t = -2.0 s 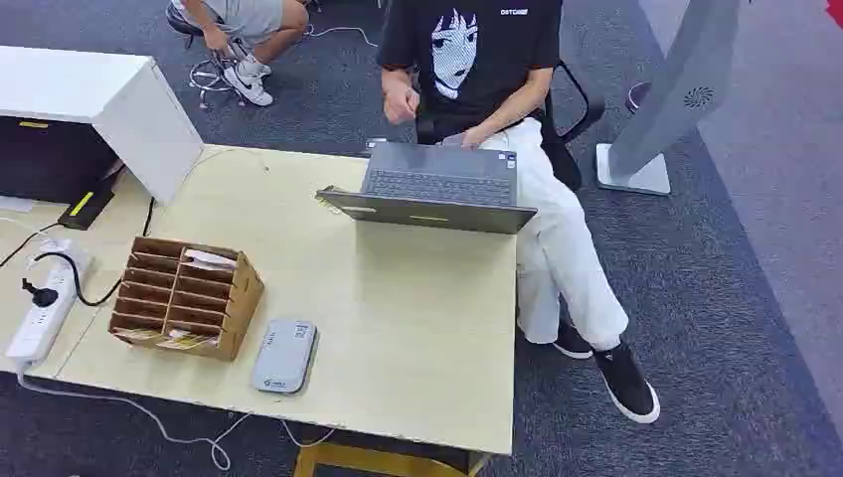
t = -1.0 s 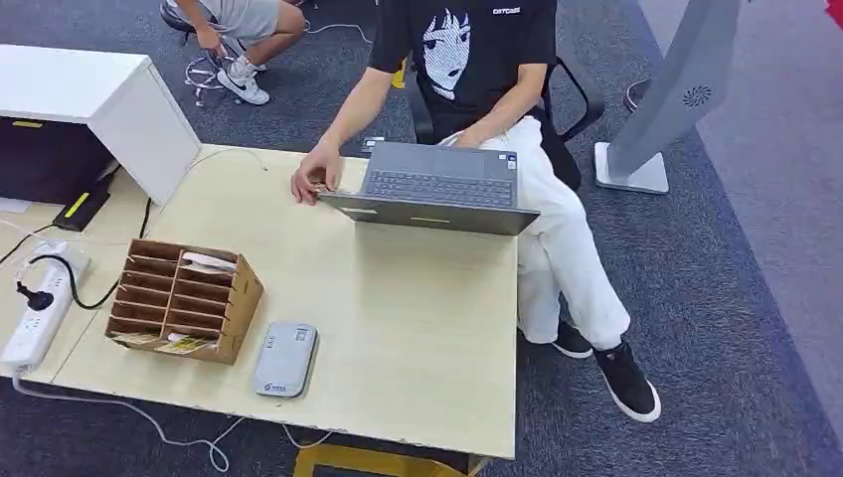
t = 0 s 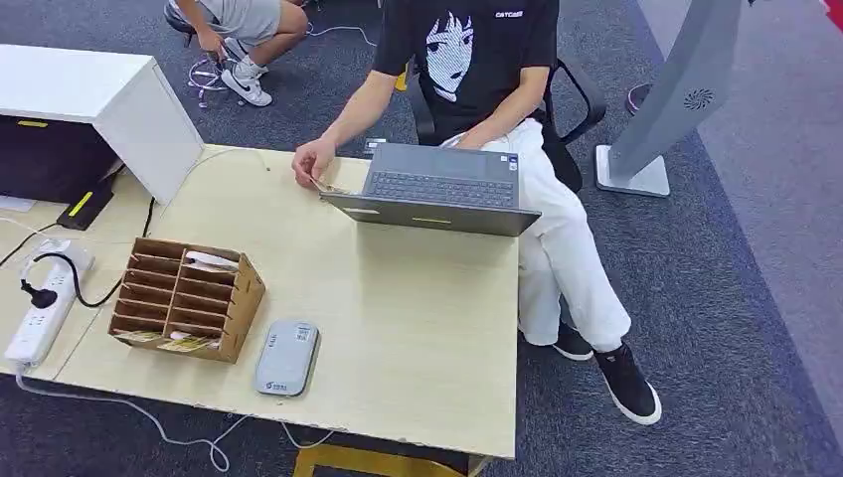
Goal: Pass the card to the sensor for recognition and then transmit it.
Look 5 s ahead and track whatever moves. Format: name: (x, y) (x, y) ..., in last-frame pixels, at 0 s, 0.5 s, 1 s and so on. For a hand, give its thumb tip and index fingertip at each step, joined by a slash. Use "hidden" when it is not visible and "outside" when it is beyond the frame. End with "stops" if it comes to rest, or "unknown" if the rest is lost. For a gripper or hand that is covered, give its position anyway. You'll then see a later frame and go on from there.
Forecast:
yellow card: (319, 184) (312, 177) (302, 173) (304, 169) (257, 144) (197, 107) (175, 121) (184, 173) (187, 203) (169, 199) (151, 193)
robot hand: outside outside (18, 361)/(0, 382) (65, 298)/(0, 316) (121, 207)/(0, 196) (119, 187)/(2, 165) (147, 188)/(44, 137) (173, 211)/(97, 135) (179, 227)/(115, 143) (168, 215)/(126, 160) (150, 201)/(145, 187)
human hand on the left: (316, 178)/(310, 186) (311, 171)/(306, 178) (303, 165)/(288, 167) (304, 162)/(290, 163) (271, 140)/(261, 145) (196, 102)/(184, 105) (170, 107)/(156, 112) (180, 154)/(167, 158) (185, 184)/(173, 187) (173, 183)/(163, 186) (232, 169)/(223, 172)
human hand on the right: (452, 145)/(460, 152) (452, 145)/(460, 152) (452, 145)/(460, 152) (454, 145)/(462, 152) (454, 145)/(462, 152) (462, 147)/(470, 154) (474, 148)/(482, 155) stops
background human hand: (225, 51)/(217, 59) (221, 47)/(215, 55) (203, 51)/(198, 61) (194, 51)/(187, 61) (209, 47)/(204, 55) (219, 48)/(213, 56) stops

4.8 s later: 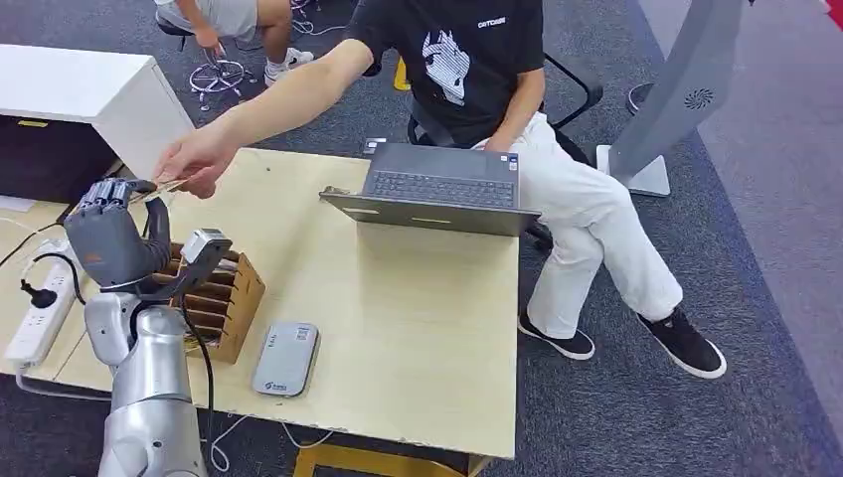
yellow card: (157, 191) (144, 195) (235, 242) (312, 304) (313, 335) (306, 348) (296, 355) (269, 351) (252, 346) (229, 289) (187, 249)
robot hand: (154, 200)/(149, 186) (145, 201)/(140, 188) (233, 247)/(232, 236) (313, 310)/(316, 299) (307, 339)/(312, 328) (298, 352)/(302, 341) (287, 361)/(291, 349) (262, 358)/(265, 346) (244, 354)/(246, 343) (217, 297)/(219, 286) (176, 259)/(176, 245)
human hand on the left: (163, 179)/(155, 182) (336, 153)/(324, 156) (422, 144)/(411, 149) (427, 145)/(418, 150) (428, 145)/(418, 150) (434, 144)/(421, 149) (437, 143)/(421, 148) (424, 143)/(412, 149) (430, 142)/(417, 148) (441, 137)/(422, 147) (266, 162)/(250, 176)
human hand on the right: (479, 148)/(487, 156) (466, 147)/(475, 154) (464, 146)/(472, 153) (464, 146)/(472, 153) (466, 146)/(474, 153) (460, 146)/(468, 153) (452, 146)/(462, 152) stops
background human hand: (221, 47)/(216, 55) (221, 47)/(216, 55) (221, 47)/(216, 55) (221, 48)/(216, 57) (220, 50)/(215, 59) (189, 27)/(183, 35) (158, 4)/(151, 11) outside outside outside outside

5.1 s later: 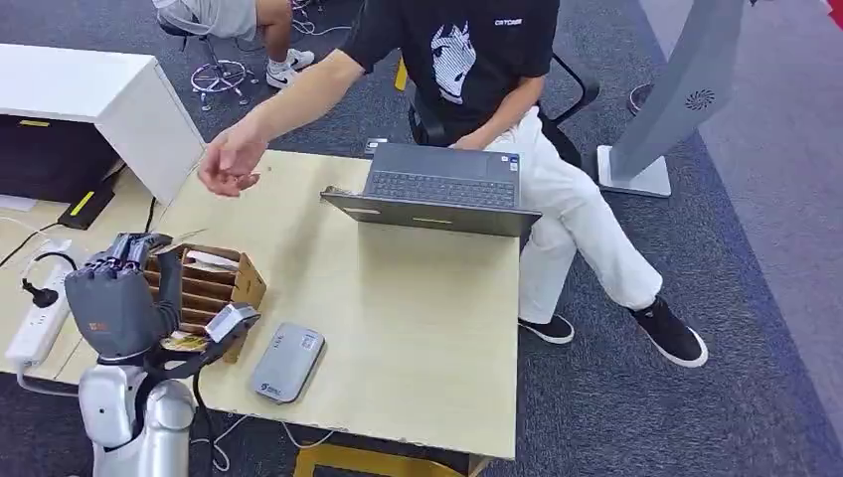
yellow card: (178, 242) (142, 212) (105, 182) (147, 164) (272, 212) stops
robot hand: (167, 253)/(167, 238) (134, 221)/(135, 208) (100, 190)/(103, 177) (107, 191)/(71, 140) (111, 158)/(44, 76) (100, 107)/(13, 40) (76, 124)/(16, 13) (121, 268)/(141, 162) (161, 364)/(213, 281) (159, 360)/(205, 271) (147, 304)/(163, 215)
human hand on the left: (221, 169)/(207, 183) (169, 170)/(161, 182) (116, 171)/(115, 181) (159, 156)/(149, 164) (287, 193)/(271, 192) (373, 155)/(361, 158) (411, 140)/(400, 145) (420, 139)/(407, 144) stops
human hand on the right: (450, 145)/(460, 152) (452, 145)/(461, 152) (453, 145)/(462, 152) (447, 144)/(456, 151) (432, 140)/(442, 147) (430, 137)/(442, 146) (434, 138)/(445, 147) (439, 138)/(449, 147) stops

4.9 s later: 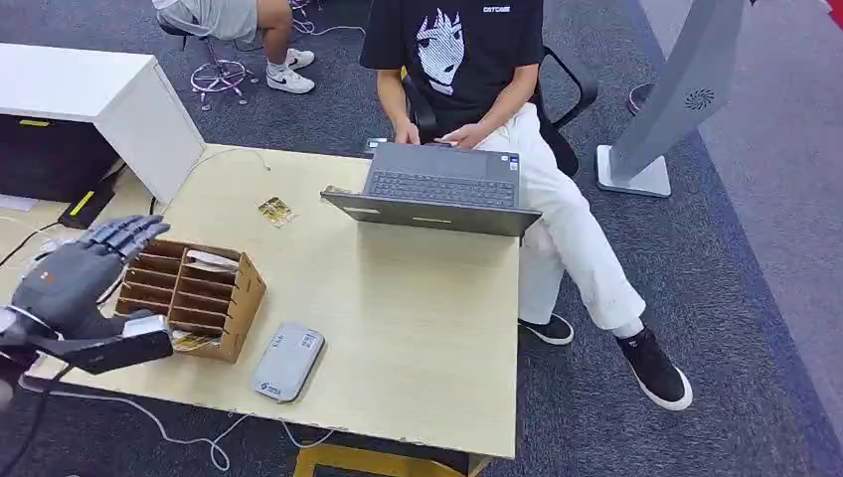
robot hand: (151, 315)/(167, 227) (127, 262)/(146, 169) (121, 236)/(147, 142) (140, 251)/(178, 164) (146, 262)/(190, 181) (142, 264)/(186, 190) (138, 267)/(183, 199) (134, 267)/(179, 201) (129, 267)/(174, 199) (127, 267)/(171, 198) (139, 274)/(177, 209)

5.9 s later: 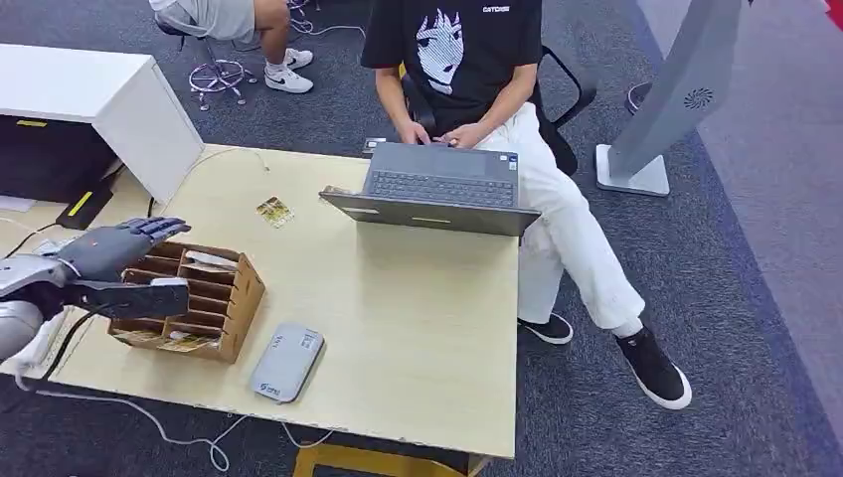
yellow card: hidden hidden (205, 262) (202, 271) (198, 274) (193, 263) (137, 179) (90, 138) (85, 141) (91, 140) (324, 169)
wooden slotted organizer: (186, 299) (186, 299) (184, 303) (175, 322) (172, 327) (171, 320) (168, 311) stops
black smartphone: (439, 144) (435, 144) (434, 144) (428, 143) (409, 144) (365, 136) (308, 157) (299, 180) stops
robot hand: (161, 285)/(188, 228) (183, 285)/(208, 233) (195, 277)/(214, 244) (197, 276)/(209, 257) (194, 277)/(205, 260) (188, 266)/(198, 248) (130, 185)/(133, 165) (82, 146)/(81, 127) (77, 149)/(75, 130) (84, 149)/(82, 129) (100, 161)/(41, 87)
human hand on the left: (428, 141)/(415, 146) (430, 139)/(414, 145) (425, 139)/(412, 146) (425, 137)/(411, 144) (407, 138)/(393, 145) (359, 129)/(345, 135) (297, 148)/(282, 154) (172, 147)/(163, 157) (105, 133)/(99, 146) (120, 138)/(113, 150) (317, 156)/(311, 171)

